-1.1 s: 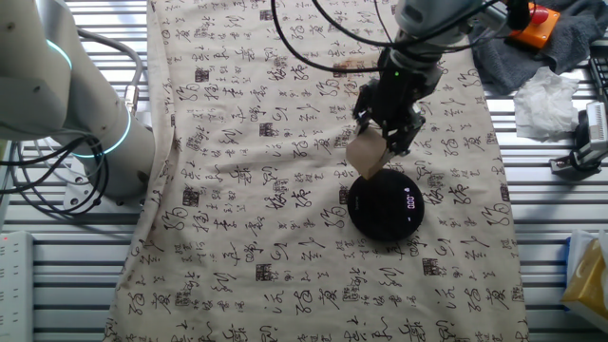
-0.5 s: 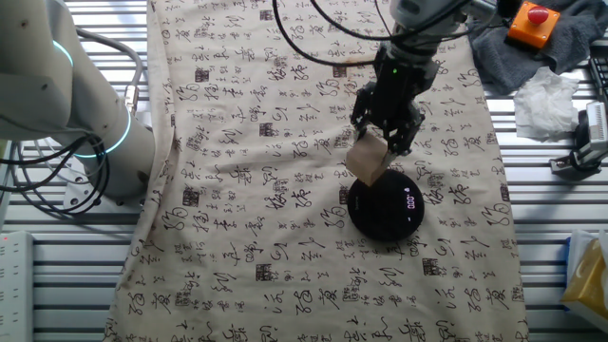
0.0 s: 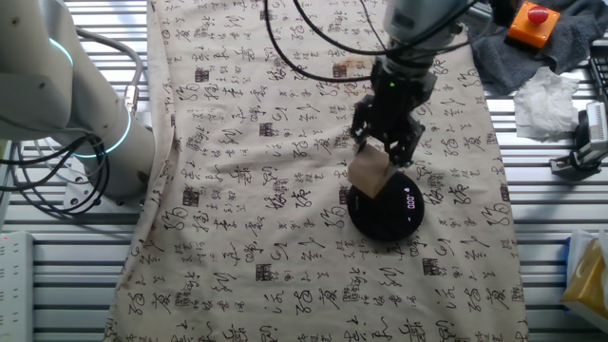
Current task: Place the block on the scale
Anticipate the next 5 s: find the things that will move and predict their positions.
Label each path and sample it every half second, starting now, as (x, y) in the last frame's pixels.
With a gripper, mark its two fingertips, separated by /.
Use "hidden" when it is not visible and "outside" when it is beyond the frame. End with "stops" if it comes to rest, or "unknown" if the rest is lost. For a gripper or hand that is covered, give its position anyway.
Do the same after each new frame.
wooden block: (371, 171) (378, 180) (385, 186) (389, 190) (389, 193) stops
gripper: (361, 157)/(385, 173) (369, 167)/(395, 183) (377, 174)/(403, 189) (379, 178)/(405, 194) (380, 181)/(405, 196) stops

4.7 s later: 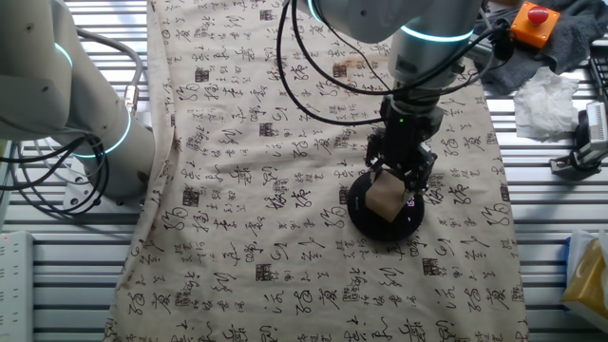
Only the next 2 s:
gripper: (378, 184)/(403, 199) (378, 184)/(403, 199) (378, 184)/(403, 198) (375, 183)/(405, 199) (372, 173)/(415, 199)

